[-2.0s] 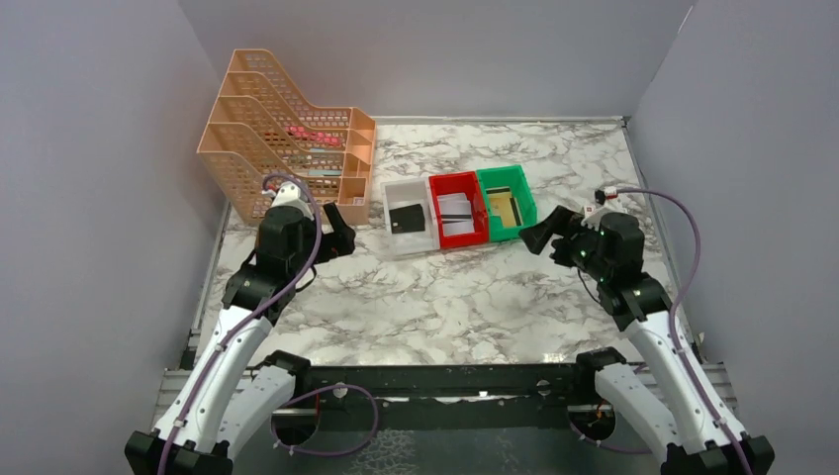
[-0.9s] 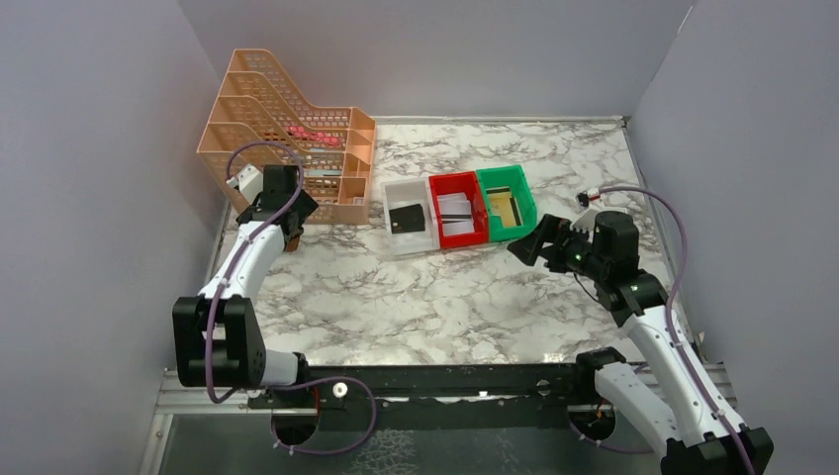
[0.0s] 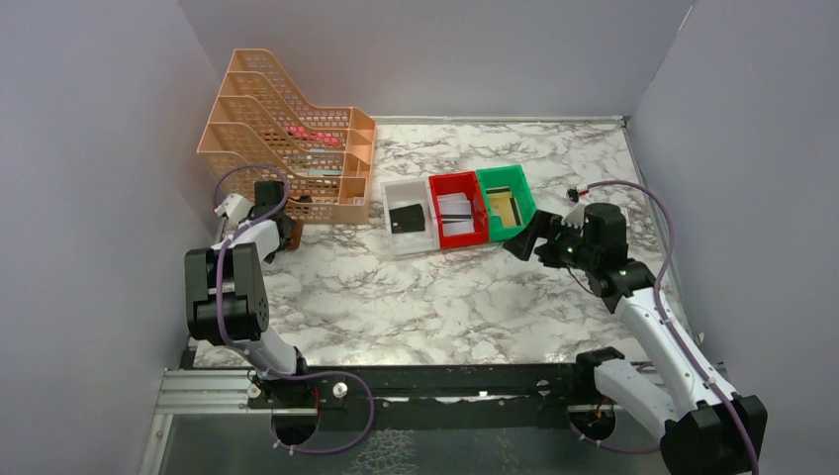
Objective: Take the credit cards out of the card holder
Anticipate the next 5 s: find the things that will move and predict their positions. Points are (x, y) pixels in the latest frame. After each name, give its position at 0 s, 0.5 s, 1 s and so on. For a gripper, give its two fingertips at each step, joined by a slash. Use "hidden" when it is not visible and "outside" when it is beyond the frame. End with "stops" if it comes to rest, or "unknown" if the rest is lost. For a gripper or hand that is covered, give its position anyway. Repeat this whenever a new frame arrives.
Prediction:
brown leather card holder: (285, 235) (341, 264) (354, 273) (355, 277) (355, 277) (370, 278) (393, 279) (415, 279) (419, 279) (451, 294) (452, 294)
robot's left gripper: (267, 251)/(280, 231) (319, 272)/(333, 260) (348, 299)/(368, 287) (318, 264)/(352, 248) (312, 269)/(344, 255) (350, 275)/(374, 268) (399, 297)/(421, 297) (374, 275)/(408, 273) (392, 276)/(414, 280) (433, 310)/(446, 316) (414, 305)/(439, 310)
robot's right gripper: (507, 243)/(534, 249) (507, 242)/(535, 248) (505, 242)/(530, 248) (502, 246)/(527, 252) (501, 248)/(526, 255) (499, 253)/(523, 259) (494, 276)/(512, 280) (464, 297)/(482, 297) (461, 289)/(480, 292) (463, 291)/(479, 293) (459, 288)/(477, 284)

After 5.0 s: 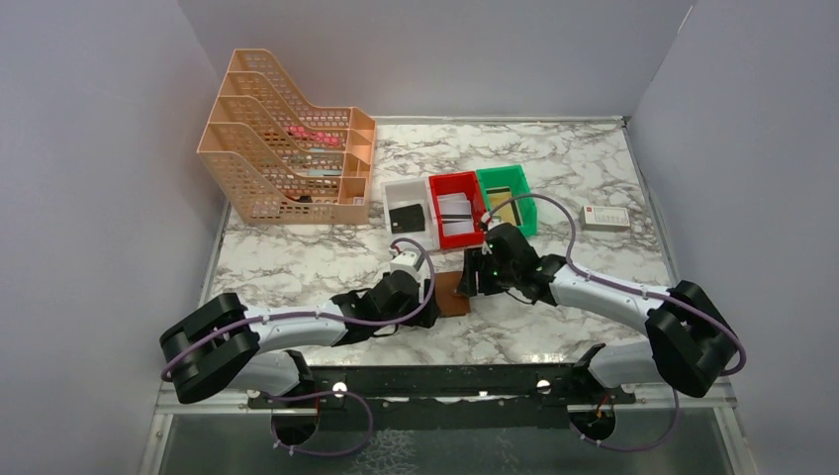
brown leather card holder: (452, 294) (451, 293) (449, 290) (448, 292) (449, 299) (455, 300) (455, 300) (454, 300) (446, 296) (418, 315) (428, 312)
robot's left gripper: (414, 305)/(439, 310) (408, 300)/(433, 302) (410, 299)/(435, 301) (419, 292)/(446, 295) (422, 291)/(444, 293) (426, 289)/(446, 291) (428, 291)/(449, 294) (426, 295)/(449, 300) (394, 284)/(425, 285) (373, 288)/(404, 285) (394, 297)/(423, 299)
robot's right gripper: (459, 288)/(477, 284) (451, 293)/(465, 288) (457, 285)/(457, 285) (456, 289)/(457, 288) (460, 302)/(460, 302) (485, 305)/(488, 305) (485, 305)/(493, 306) (481, 305)/(482, 305) (455, 286)/(456, 286) (430, 297)/(431, 297) (480, 308)/(481, 308)

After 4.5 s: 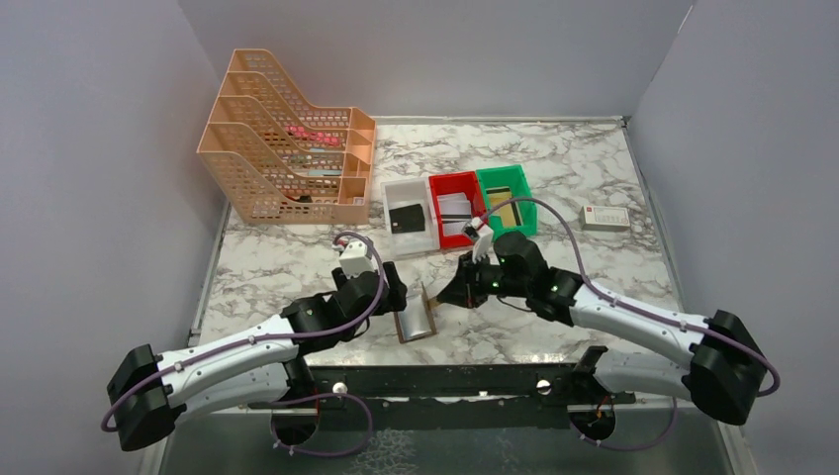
brown leather card holder: (416, 316) (429, 312) (440, 309) stops
robot's left gripper: (373, 289)/(404, 287) (400, 300)/(428, 303) (408, 301)/(438, 304) (411, 308)/(439, 312) (415, 313)/(440, 317) (419, 316)/(443, 319) (415, 315)/(440, 318) (425, 316)/(448, 319) (450, 311)/(469, 315) (467, 307)/(486, 315) (466, 315)/(476, 320)
robot's right gripper: (439, 295)/(440, 294) (483, 307)/(484, 307) (483, 307)/(485, 307) (483, 307)/(484, 307) (482, 307)/(483, 307) (482, 307)/(483, 307) (482, 307)/(483, 307) (481, 307)/(482, 307) (479, 311)/(489, 311) (482, 292)/(500, 295) (477, 288)/(481, 288)

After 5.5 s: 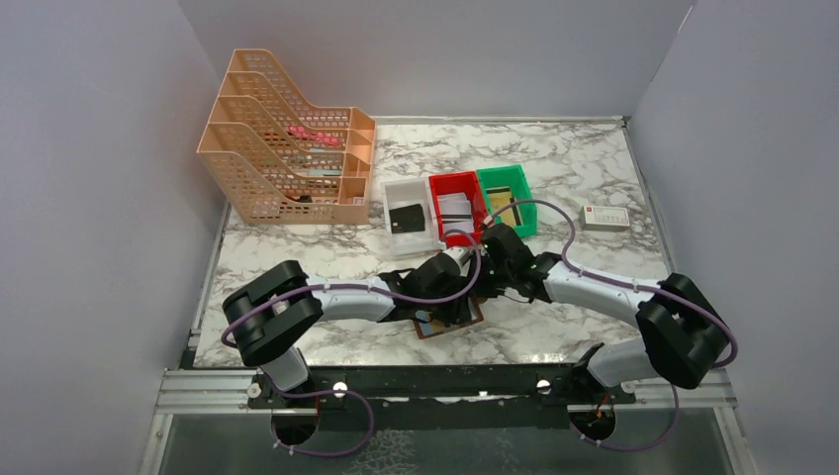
robot's left gripper: (460, 315)/(470, 318) (437, 299)/(458, 303) (420, 314)/(434, 315) (424, 315)/(432, 315) (427, 313)/(429, 313) (433, 308)/(434, 308) stops
robot's right gripper: (460, 293)/(463, 293) (456, 301)/(458, 301) (450, 310)/(455, 310) (447, 316)/(452, 316) (451, 316)/(451, 316) (460, 309)/(460, 309) (452, 310)/(458, 311) stops

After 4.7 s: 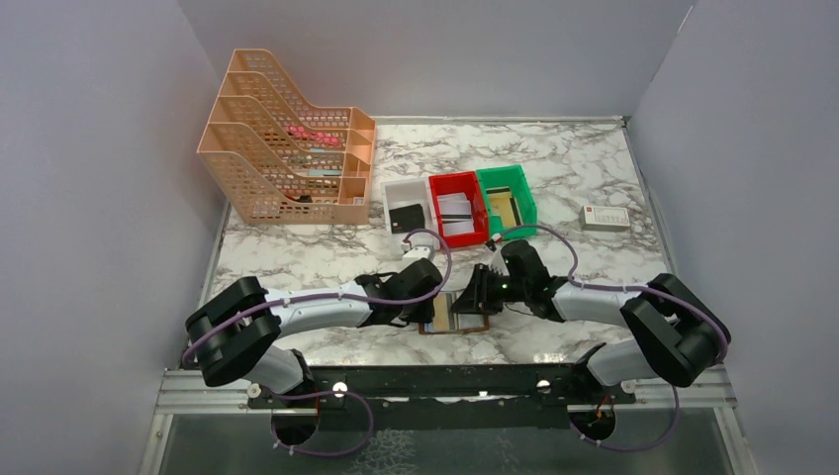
gold credit card: (443, 311) (443, 311) (445, 311) (449, 310) (457, 307) (461, 304) (461, 305) (461, 306) (461, 305) (470, 290) (497, 247)
robot's left gripper: (424, 312)/(433, 313) (431, 311)/(440, 312) (436, 317)/(441, 318) (439, 315)/(442, 315) (440, 313)/(442, 313) (428, 300)/(445, 303) (449, 304)/(459, 306) (452, 307)/(457, 307) (451, 306)/(455, 307) (445, 305)/(452, 305) (415, 271)/(438, 273)
robot's right gripper: (452, 309)/(458, 310) (451, 313)/(455, 314) (451, 313)/(453, 314) (460, 310)/(460, 311) (471, 308)/(472, 308) (473, 305)/(473, 305) (470, 305)/(471, 305) (465, 307)/(467, 308) (464, 302)/(467, 303) (473, 293)/(473, 293) (502, 246)/(502, 246)

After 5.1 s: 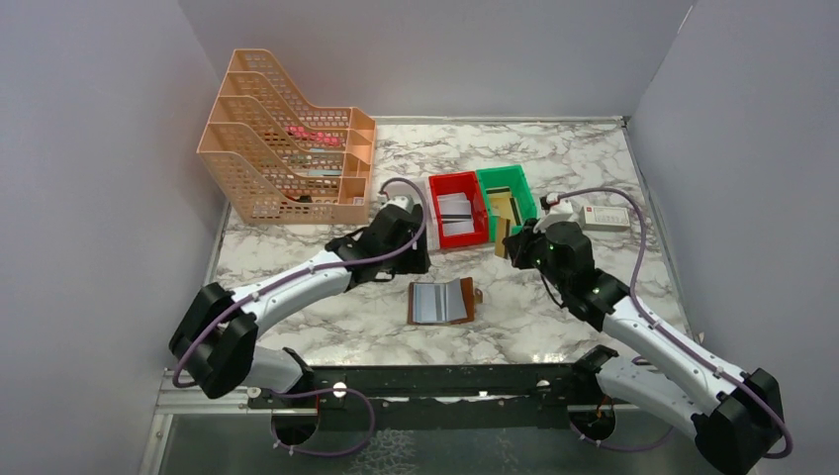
gold credit card: (503, 237) (504, 218) (505, 210) (506, 210) (506, 210) (506, 209) (506, 207) (506, 206) (502, 218) stops
robot's left gripper: (402, 262)/(428, 262) (369, 246)/(400, 247) (361, 249)/(393, 253) (353, 253)/(385, 259) stops
robot's right gripper: (507, 238)/(507, 238) (512, 201)/(512, 201) (505, 184)/(505, 184) (508, 182)/(508, 182) (503, 192)/(503, 190) (502, 203)/(504, 194) (505, 186)/(510, 179) (526, 166)/(548, 166) (512, 209)/(526, 211) (510, 203)/(528, 205) (491, 215)/(510, 215)

